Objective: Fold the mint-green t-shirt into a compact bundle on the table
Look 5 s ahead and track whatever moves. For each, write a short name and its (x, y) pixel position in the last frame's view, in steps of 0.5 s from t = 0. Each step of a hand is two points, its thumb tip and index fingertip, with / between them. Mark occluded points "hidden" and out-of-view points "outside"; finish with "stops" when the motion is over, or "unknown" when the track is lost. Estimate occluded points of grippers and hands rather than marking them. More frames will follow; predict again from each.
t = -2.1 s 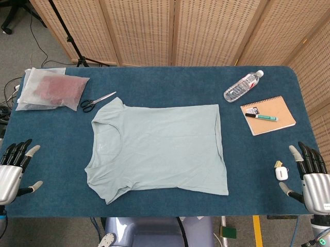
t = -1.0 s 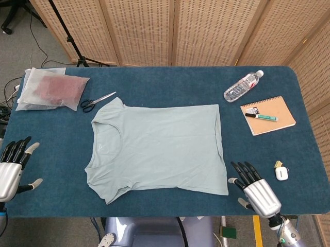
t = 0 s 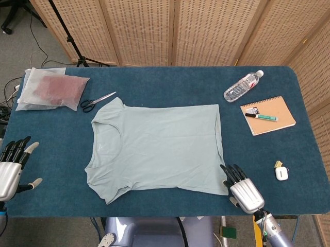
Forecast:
left robot hand: (42, 179)/(38, 143) (42, 179)/(38, 143) (42, 179)/(39, 143) (43, 180)/(40, 144) (44, 181)/(42, 145) (51, 183)/(52, 149) (68, 192)/(76, 166) (84, 202)/(92, 188) (94, 204)/(100, 195) (99, 202)/(103, 193) (102, 199)/(105, 193)
right robot hand: (230, 198)/(224, 183) (231, 197)/(224, 183) (229, 195)/(223, 184) (227, 193)/(222, 187) (225, 192)/(222, 189) (224, 192)/(222, 190) (223, 193)/(222, 190) (224, 192)/(222, 190) (224, 191)/(223, 189) (226, 190)/(225, 188) (227, 190)/(226, 188)

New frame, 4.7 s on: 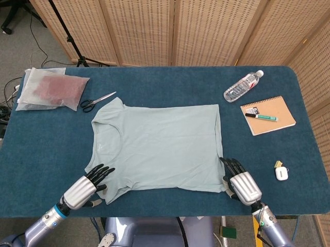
mint-green t-shirt: (154, 149) (154, 149) (154, 149) (154, 149) (153, 152) (151, 162) (148, 177) (147, 185) (148, 176) (148, 168) (146, 163)
left robot hand: (101, 201)/(105, 193) (103, 199)/(106, 193) (103, 196)/(104, 194) (99, 196)/(100, 195) (94, 205)/(94, 203) (87, 220)/(88, 218) (81, 235)/(82, 233) (78, 242)/(79, 240) (87, 211)/(87, 209) (95, 180)/(94, 178) (99, 157)/(99, 155)
right robot hand: (226, 190)/(226, 188) (227, 190)/(227, 187) (228, 189)/(227, 187) (227, 189)/(227, 187) (223, 200)/(222, 198) (220, 217)/(219, 215) (219, 237)/(218, 235) (220, 245)/(219, 243) (221, 211)/(221, 209) (222, 179)/(222, 177) (219, 160)/(220, 157)

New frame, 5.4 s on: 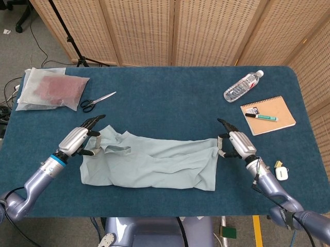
left robot hand: (99, 150)/(97, 147) (96, 145)/(95, 142) (95, 142)/(93, 140) (94, 142)/(93, 140) (93, 141)/(91, 139) (90, 140)/(89, 133) (90, 144)/(89, 111) (91, 146)/(92, 113) (86, 157)/(92, 126) (80, 162)/(92, 135) (81, 159)/(92, 142)
right robot hand: (219, 151)/(220, 149) (220, 148)/(221, 146) (221, 148)/(220, 139) (223, 149)/(221, 125) (230, 149)/(230, 116) (240, 152)/(242, 118) (245, 155)/(248, 120) (245, 157)/(249, 122) (248, 162)/(252, 126) (249, 163)/(254, 126) (250, 162)/(255, 126)

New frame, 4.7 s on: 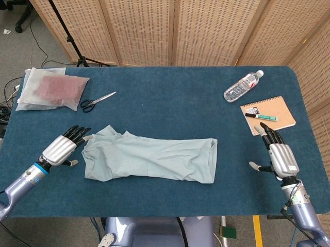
mint-green t-shirt: (147, 156) (147, 156) (147, 156) (147, 156) (147, 156) (147, 156) (147, 156) (147, 156) (146, 156) (137, 155) (118, 153)
left robot hand: (78, 161)/(93, 137) (82, 157)/(92, 146) (84, 159)/(91, 150) (85, 157)/(92, 150) (87, 156)/(93, 150) (86, 155)/(92, 149) (85, 155)/(91, 150) (85, 155)/(90, 151) (83, 154)/(88, 150) (71, 152)/(76, 147) (51, 148)/(55, 143)

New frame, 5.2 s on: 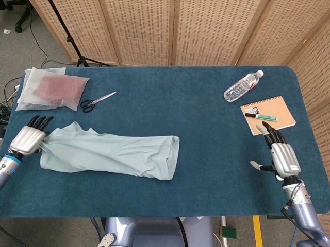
mint-green t-shirt: (109, 152) (89, 150) (91, 150) (104, 151) (115, 152) (119, 151) (120, 152) stops
left robot hand: (42, 147)/(46, 141) (22, 144)/(25, 137) (38, 137)/(42, 131) (73, 138)/(78, 133) (104, 142)/(109, 137) (124, 147)/(129, 142) (134, 150)/(139, 145) (138, 153)/(149, 141) (138, 154)/(156, 133) (127, 158)/(141, 134) (107, 163)/(116, 142)

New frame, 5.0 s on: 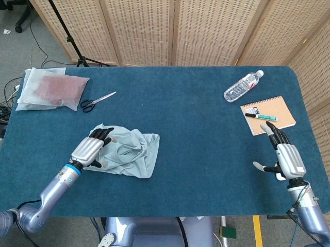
left robot hand: (107, 163)/(116, 142) (109, 162)/(115, 145) (113, 162)/(116, 150) (114, 162)/(115, 154) (121, 168)/(124, 161) (128, 173)/(132, 165) (133, 177)/(138, 163) (134, 179)/(141, 161) (132, 176)/(141, 146) (115, 169)/(115, 134) (87, 159)/(81, 125)

